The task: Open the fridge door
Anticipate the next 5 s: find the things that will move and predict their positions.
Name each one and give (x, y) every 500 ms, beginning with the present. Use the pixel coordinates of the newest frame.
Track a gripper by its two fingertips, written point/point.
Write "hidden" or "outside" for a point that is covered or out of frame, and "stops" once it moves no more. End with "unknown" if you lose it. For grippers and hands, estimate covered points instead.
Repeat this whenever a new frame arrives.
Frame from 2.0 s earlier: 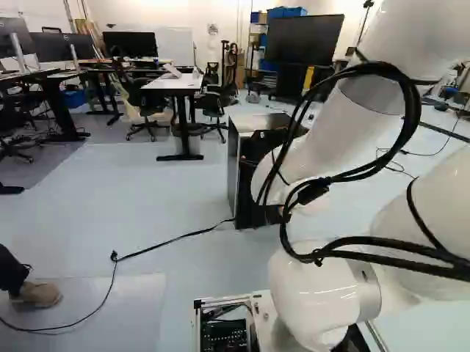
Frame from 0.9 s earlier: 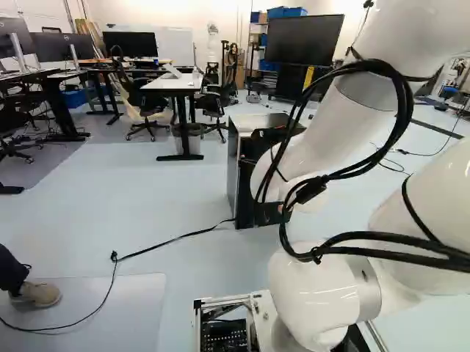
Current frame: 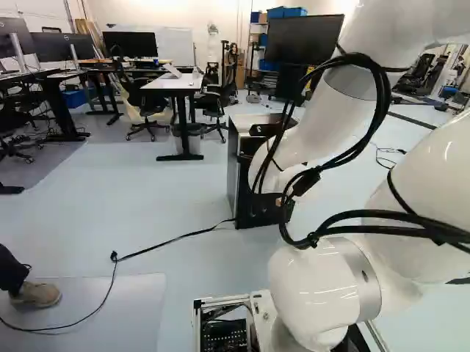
robot gripper: (260, 161)/(291, 159) (258, 156)/(288, 155) (255, 150)/(283, 150) (252, 145)/(278, 147) (249, 140)/(273, 144) (246, 136)/(267, 142) (245, 134)/(259, 145) (245, 133)/(252, 148) (245, 134)/(248, 152) (248, 137)/(245, 155) (252, 141)/(245, 160)

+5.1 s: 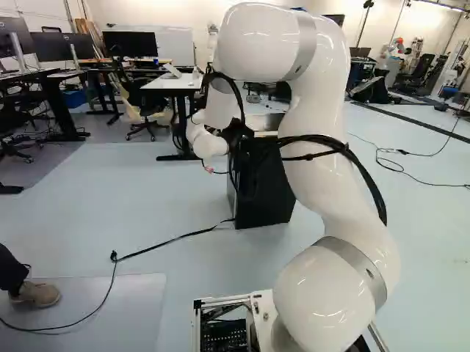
black mini fridge door: (270, 180) (270, 180) (270, 180) (270, 180) (270, 180) (272, 183) (276, 188) (282, 194) (291, 198) (301, 200) (312, 202)
black cord with strap: (116, 264) (116, 264) (116, 264) (116, 264) (116, 264) (118, 263) (119, 261) (121, 261) (125, 261) (132, 262) (140, 264)
robot gripper: (253, 142)/(245, 161) (254, 142)/(246, 161) (255, 141)/(247, 159) (256, 138)/(248, 155) (256, 135)/(249, 151) (266, 141)/(258, 157) (279, 151)/(270, 168) (293, 161)/(281, 178) (307, 171)/(291, 188) (318, 182)/(299, 200) (329, 193)/(307, 211)

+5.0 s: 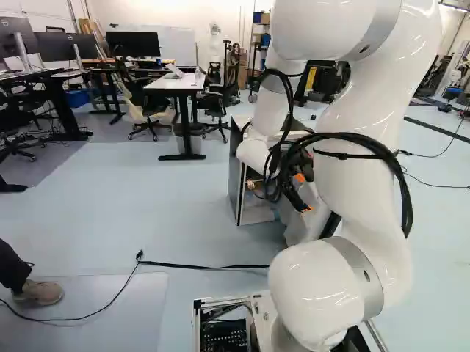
black mini fridge door: (312, 202) (316, 202) (318, 202) (320, 202) (327, 201) (333, 200) (340, 199) stops
black cord with strap: (140, 264) (145, 265) (145, 265) (145, 265) (153, 268) (161, 271) (169, 274) (174, 276) stops
robot gripper: (329, 193)/(307, 211) (333, 189)/(311, 208) (337, 186)/(316, 203) (341, 178)/(321, 194) (345, 171)/(326, 186) (349, 163)/(332, 177) (352, 155)/(337, 169) (352, 155)/(336, 168) (351, 156)/(334, 170) (349, 159)/(331, 175) (348, 161)/(330, 179)

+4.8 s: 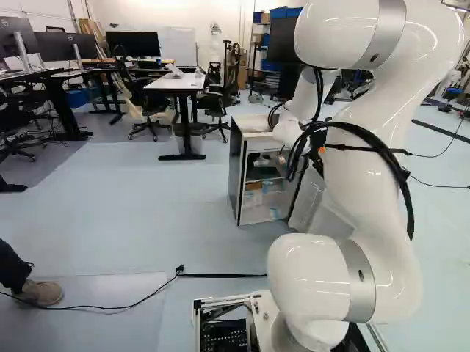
robot gripper: (348, 161)/(330, 178) (348, 161)/(330, 180) (348, 159)/(330, 178) (348, 158)/(331, 177) (345, 155)/(330, 174) (341, 152)/(329, 172) (322, 150)/(325, 167) (293, 151)/(314, 161) (273, 158)/(303, 161) (265, 165)/(297, 165) (263, 169)/(295, 168)

